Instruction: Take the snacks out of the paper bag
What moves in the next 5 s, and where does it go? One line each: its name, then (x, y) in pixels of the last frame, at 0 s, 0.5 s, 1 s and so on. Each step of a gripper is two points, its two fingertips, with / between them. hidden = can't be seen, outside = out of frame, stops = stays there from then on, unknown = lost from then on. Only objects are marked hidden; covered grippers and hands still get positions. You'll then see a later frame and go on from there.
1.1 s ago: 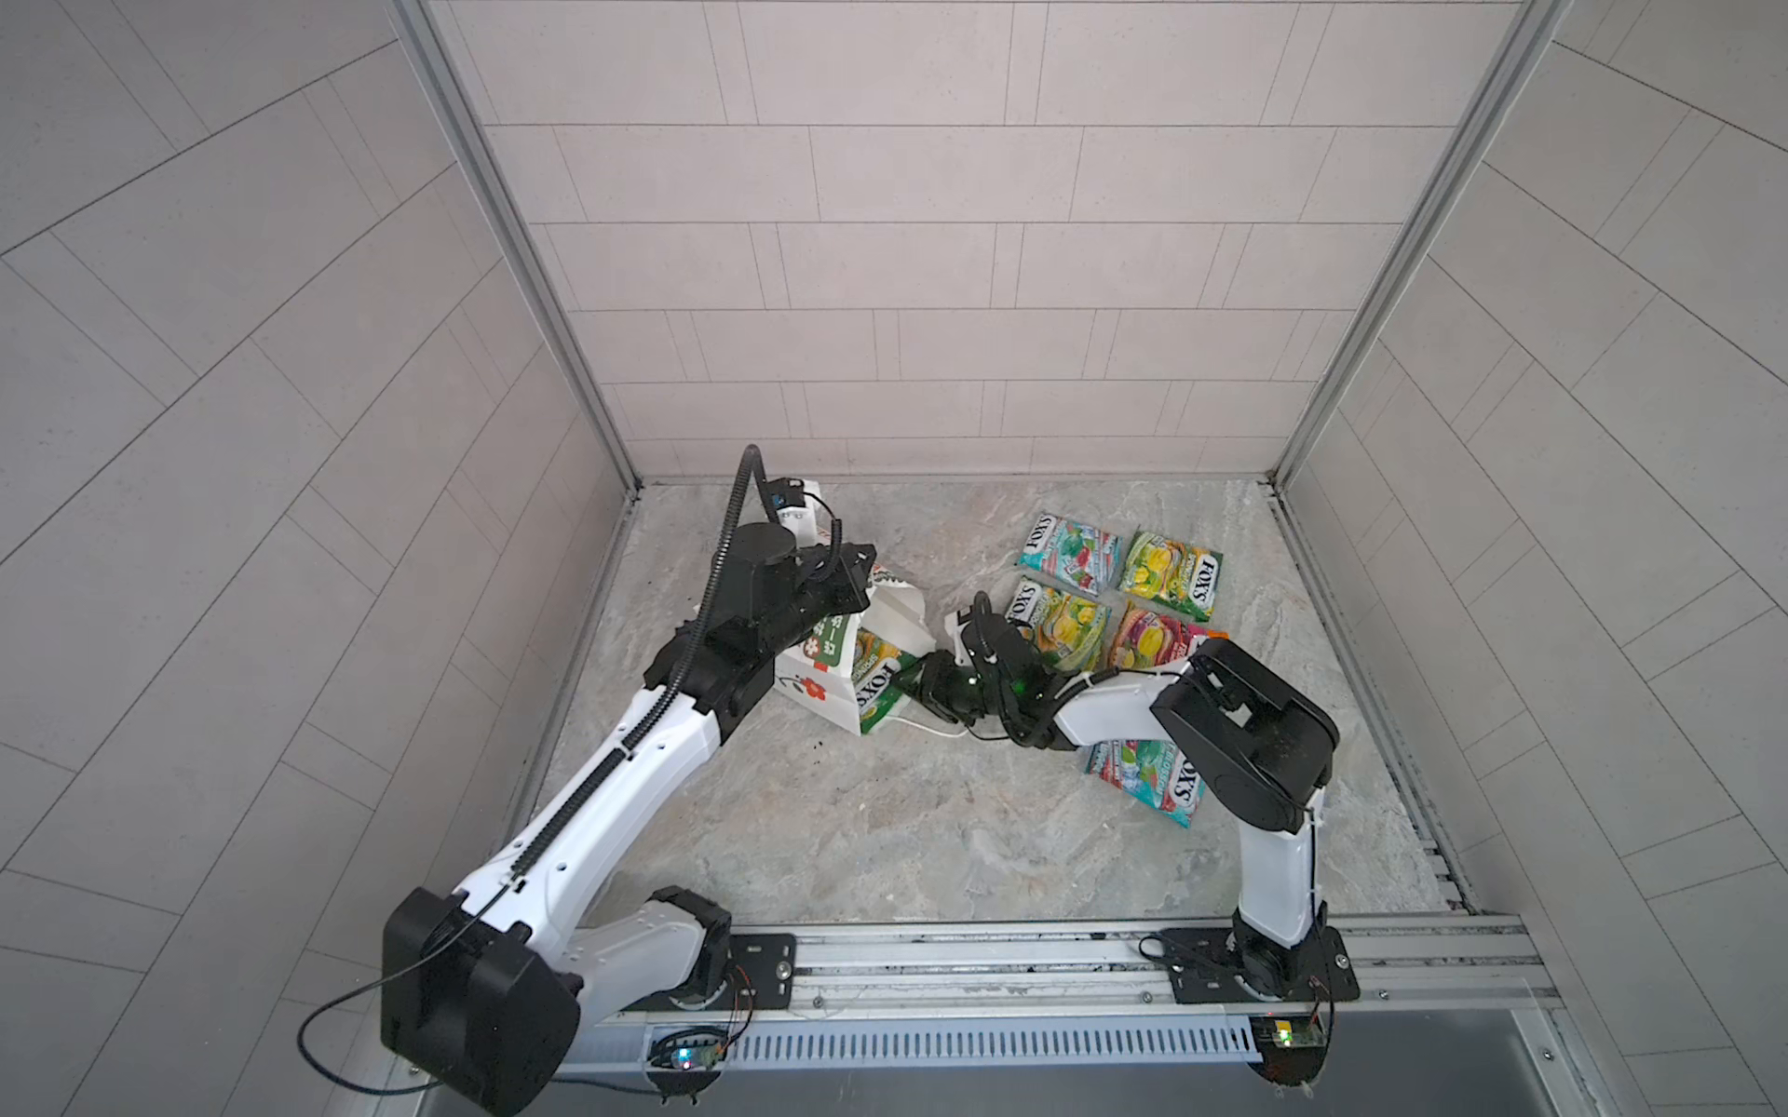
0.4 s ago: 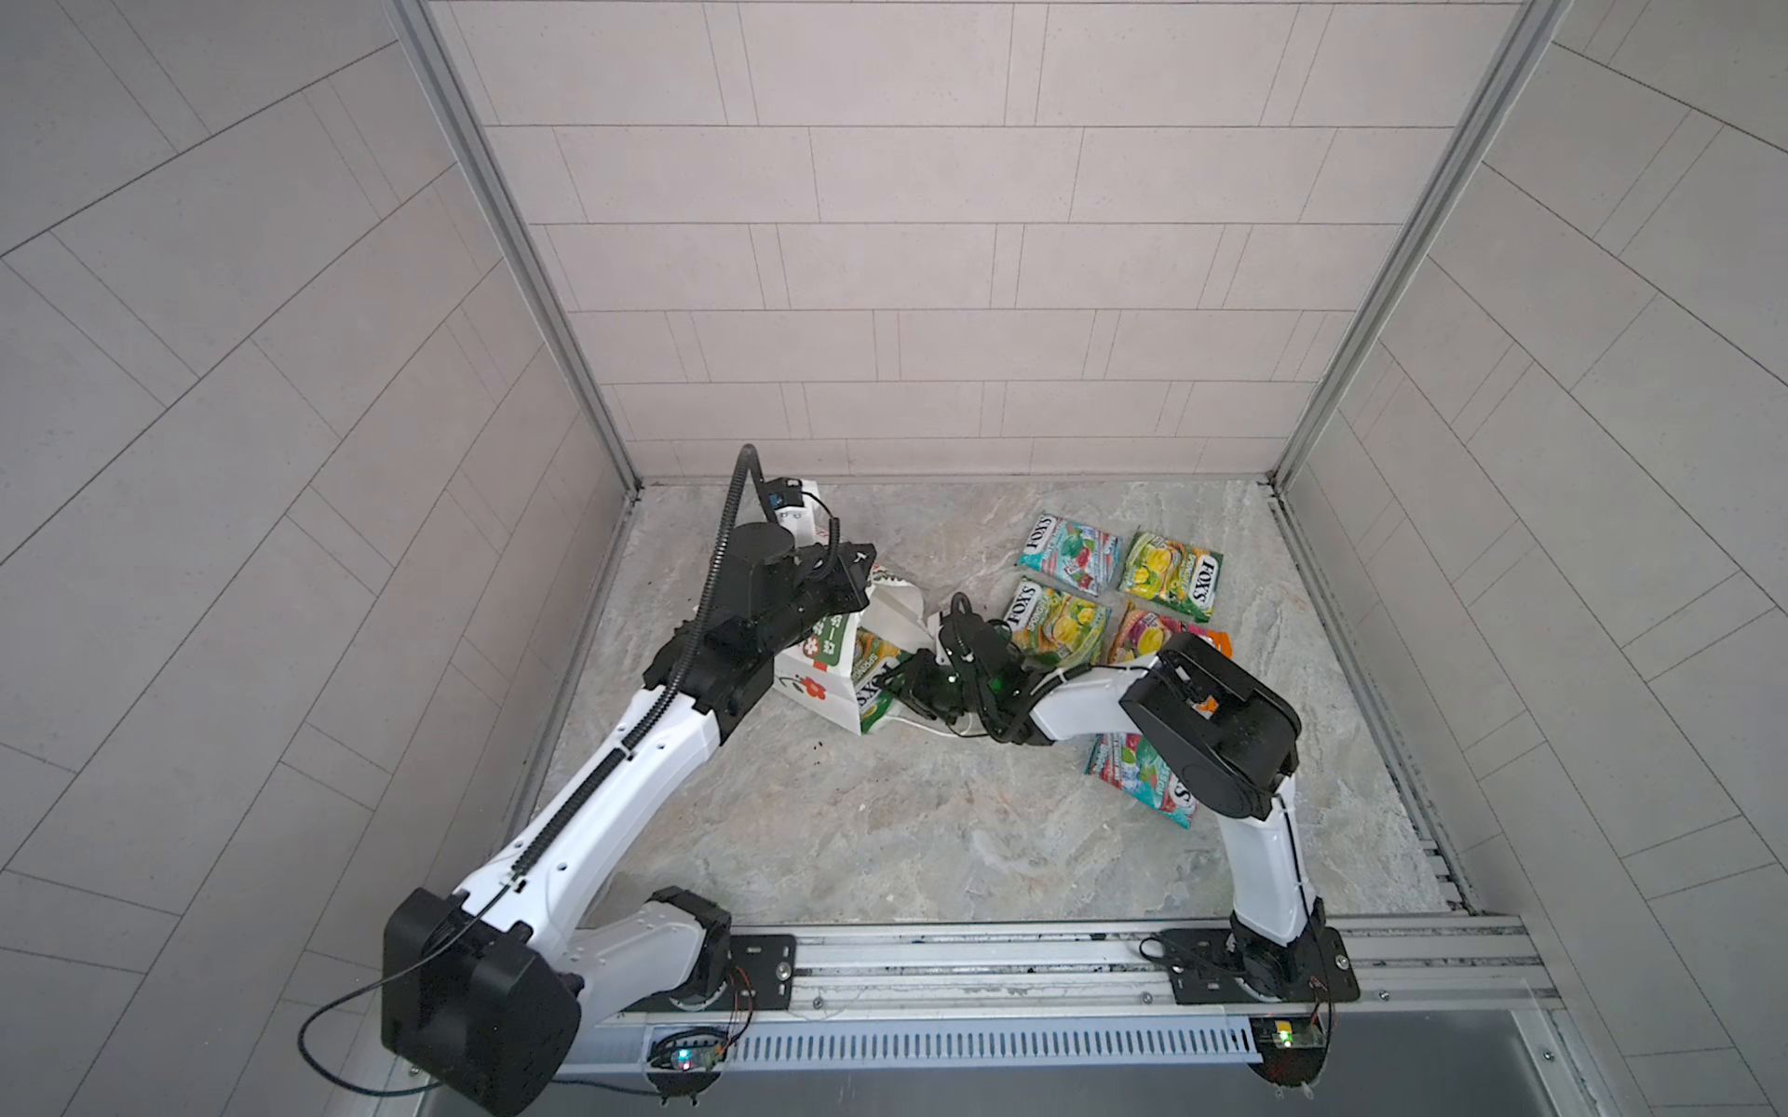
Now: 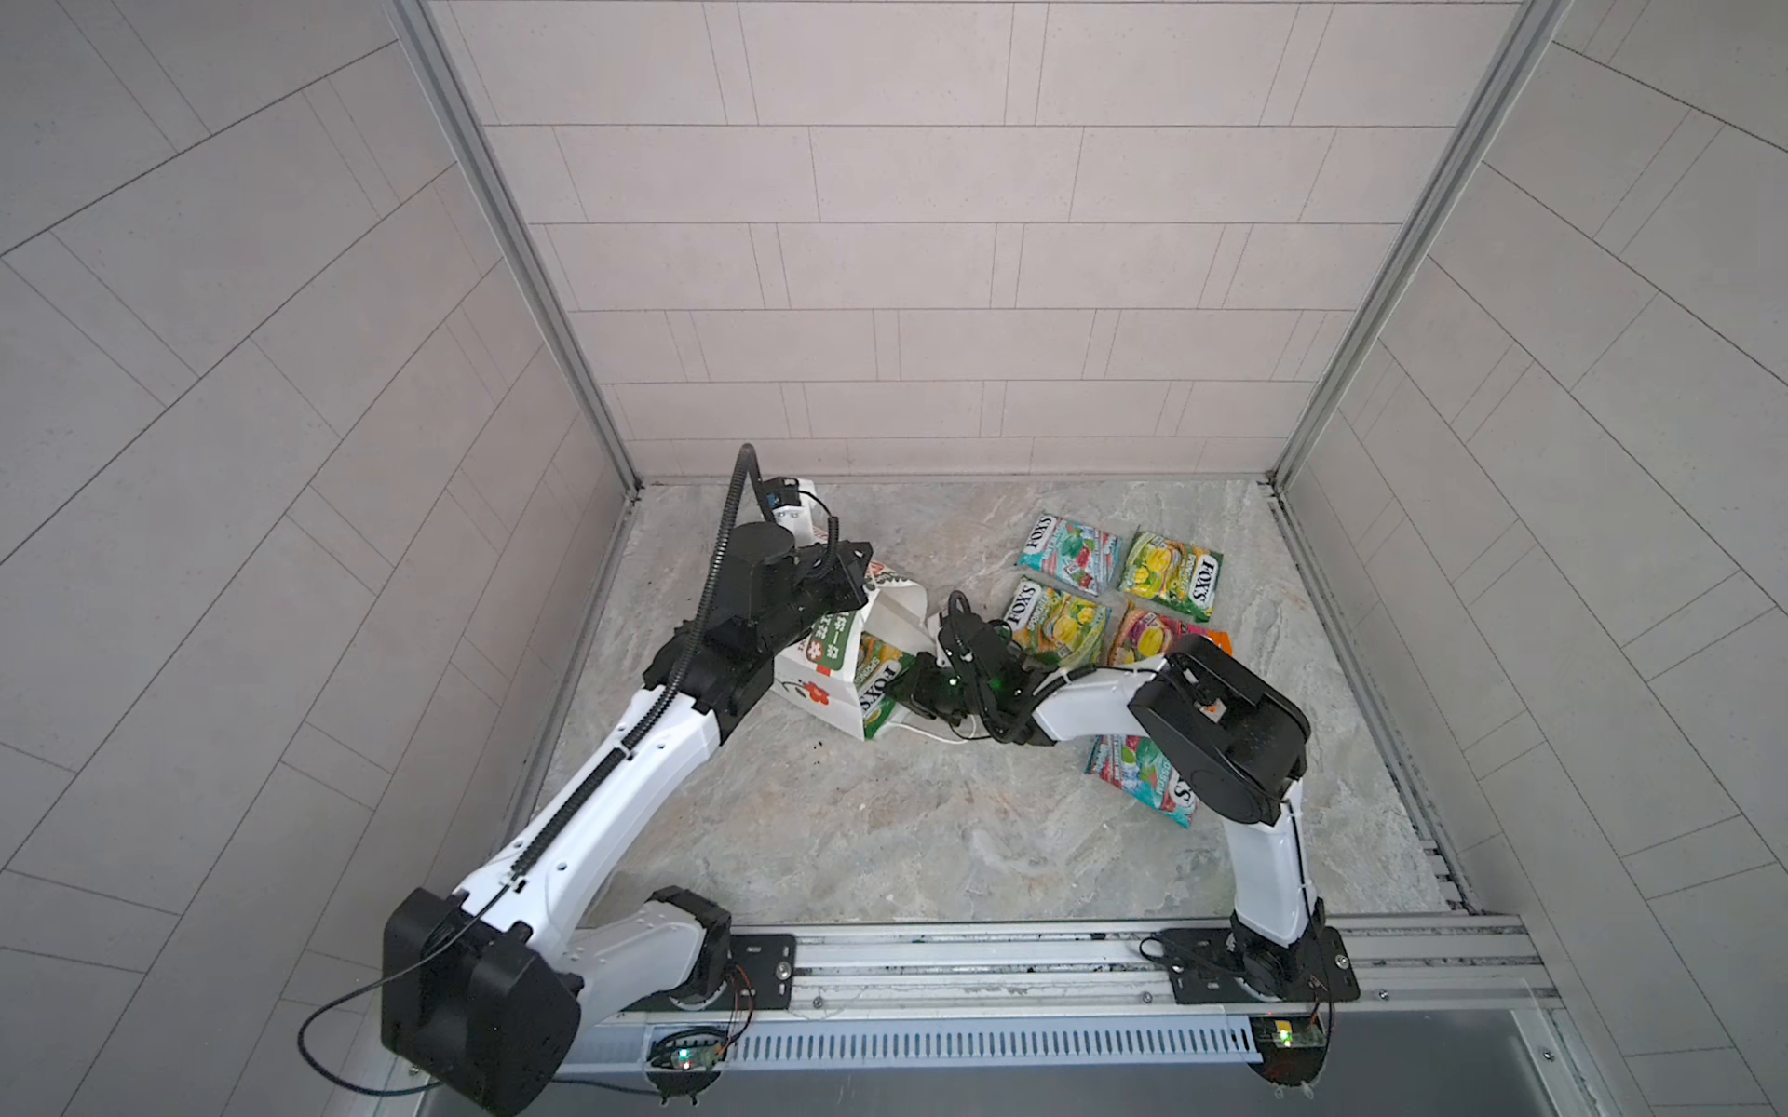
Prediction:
green and yellow candy packet: (875, 679) (884, 669) (935, 647) (1025, 620) (1002, 663) (996, 693) (1014, 714) (1028, 732) stops
left gripper: (869, 553)/(869, 561) (848, 551)/(850, 559) (830, 543)/(833, 552) (818, 540)/(821, 548) (814, 543)/(816, 552) (813, 545)/(816, 553) (815, 545)/(817, 553) stops
right gripper: (891, 679)/(888, 690) (905, 660)/(905, 669) (948, 634)/(948, 642) (1028, 606)/(1028, 614) (1007, 643)/(1007, 651) (1011, 666)/(1011, 675) (1041, 684)/(1042, 694) (1052, 698)/(1054, 709) (987, 700)/(990, 709) (942, 691)/(945, 699) (975, 640)/(977, 648)

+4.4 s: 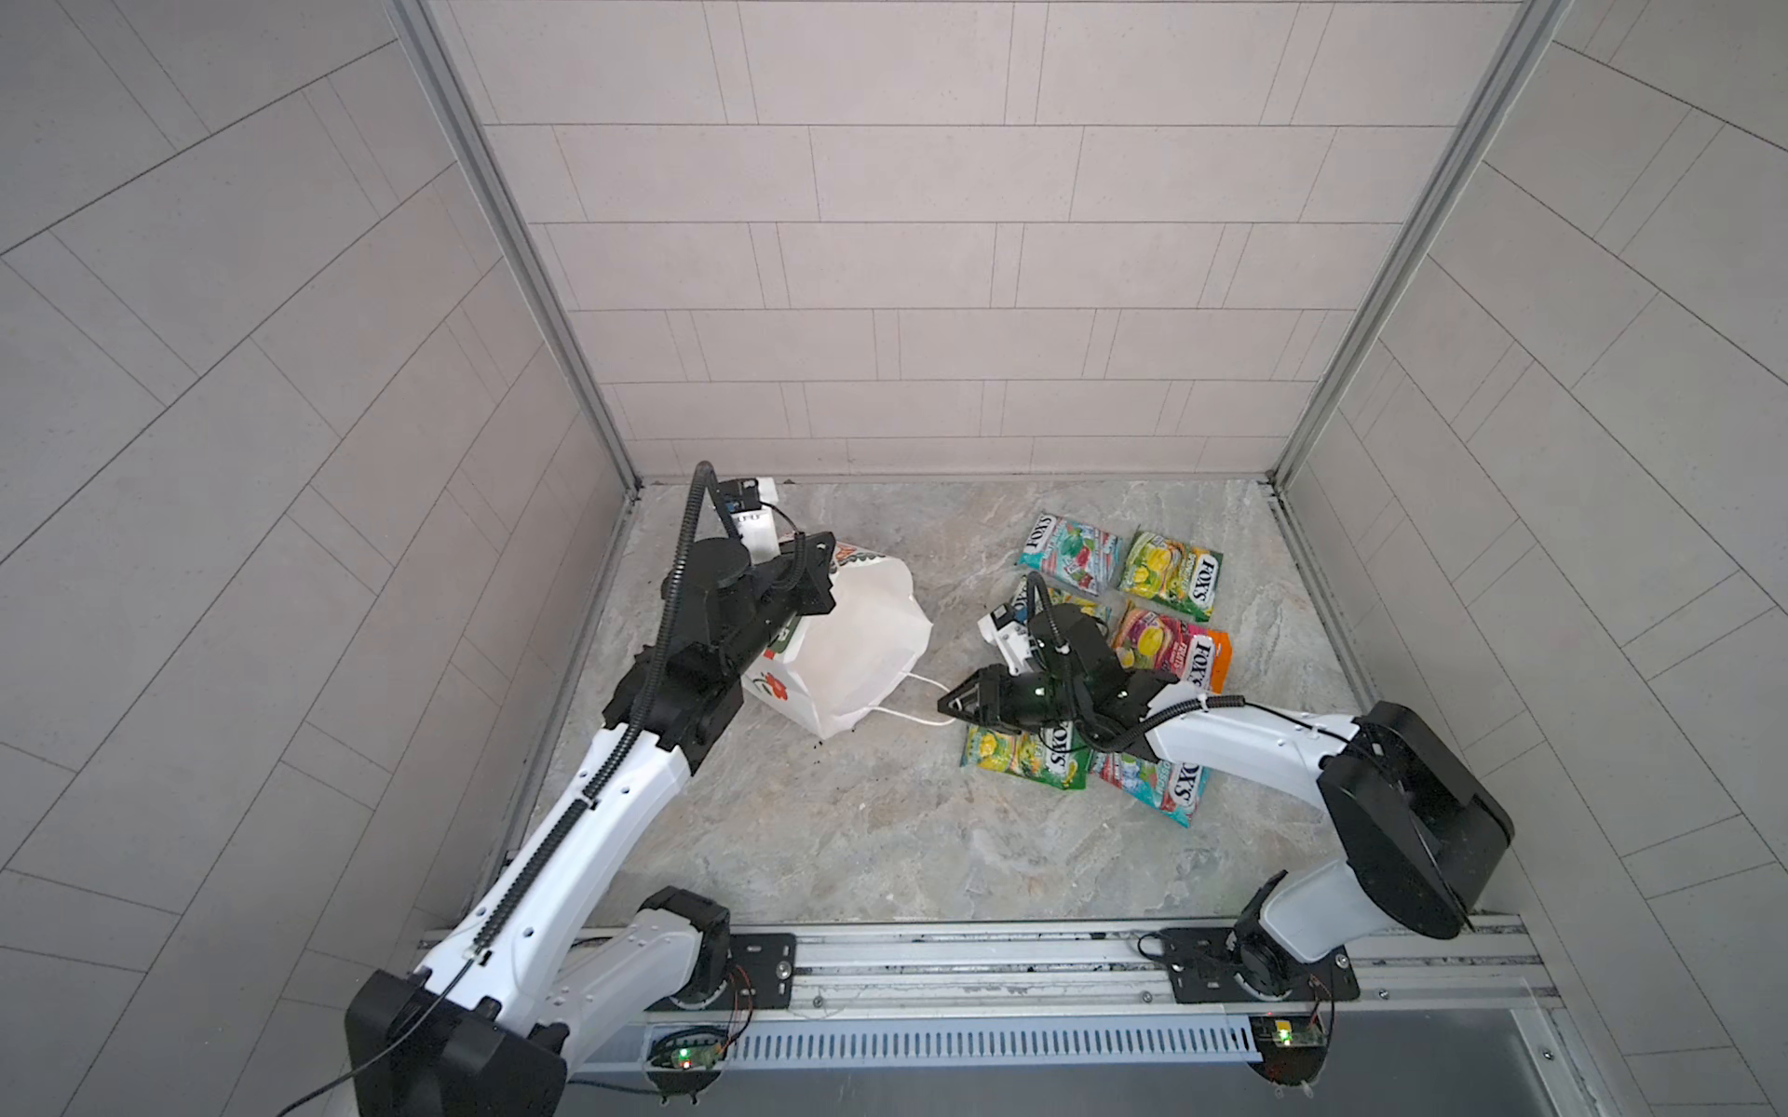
white paper bag with flower print: (835, 642) (864, 639) (893, 636) (913, 631) stops
left gripper: (832, 539)/(835, 547) (828, 542)/(831, 550) (824, 545)/(827, 553) (830, 545)/(832, 553) (832, 521)/(837, 532) (774, 501)/(785, 514) (700, 513)/(720, 545) (684, 521)/(716, 548) (694, 574)/(732, 586) (709, 615)/(748, 622) (728, 620)/(765, 628)
right gripper: (936, 701)/(939, 709) (969, 650)/(970, 658) (1001, 599)/(1002, 607) (1011, 564)/(1011, 572) (1004, 543)/(1002, 554) (1081, 526)/(1081, 539) (1190, 565)/(1177, 596) (1234, 592)/(1212, 643) (1231, 622)/(1211, 668) (1218, 635)/(1201, 675) (1197, 641)/(1185, 674)

